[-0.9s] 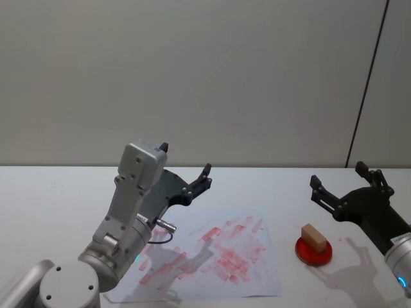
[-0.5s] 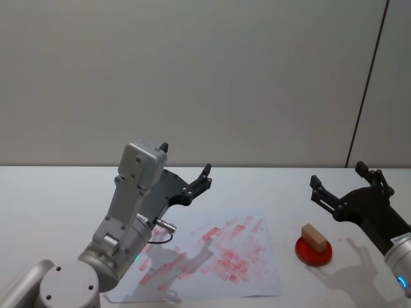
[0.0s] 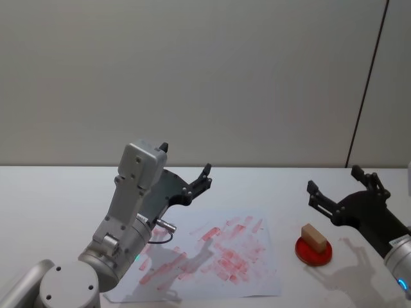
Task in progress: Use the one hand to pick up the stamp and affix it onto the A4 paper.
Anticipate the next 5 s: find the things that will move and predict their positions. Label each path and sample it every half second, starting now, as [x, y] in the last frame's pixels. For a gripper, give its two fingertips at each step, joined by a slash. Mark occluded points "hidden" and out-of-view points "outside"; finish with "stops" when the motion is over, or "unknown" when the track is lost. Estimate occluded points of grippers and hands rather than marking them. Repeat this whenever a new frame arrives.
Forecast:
wooden block stamp: [313, 238] [313, 238] [313, 238] [313, 238] [314, 237] [312, 232] [301, 230] [284, 239] [267, 248] [257, 254] [257, 255]
robot's right gripper: [312, 186]/[353, 171] [311, 209]/[348, 191] [311, 229]/[345, 209] [308, 242]/[340, 222] [312, 244]/[330, 233] [315, 238]/[322, 233] [300, 226]/[307, 221] [271, 233]/[278, 227] [260, 252]/[266, 246] [258, 262]/[264, 256] [259, 265]/[265, 259]

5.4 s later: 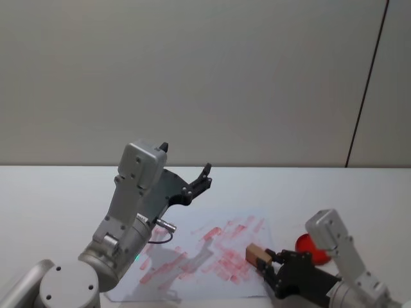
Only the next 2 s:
wooden block stamp: [258, 257] [281, 231] [301, 219] [308, 231] [309, 238]
robot's right gripper: [261, 262]/[267, 255] [284, 224]/[291, 220] [303, 223]/[310, 219] [310, 235]/[317, 231] [309, 246]/[320, 238]

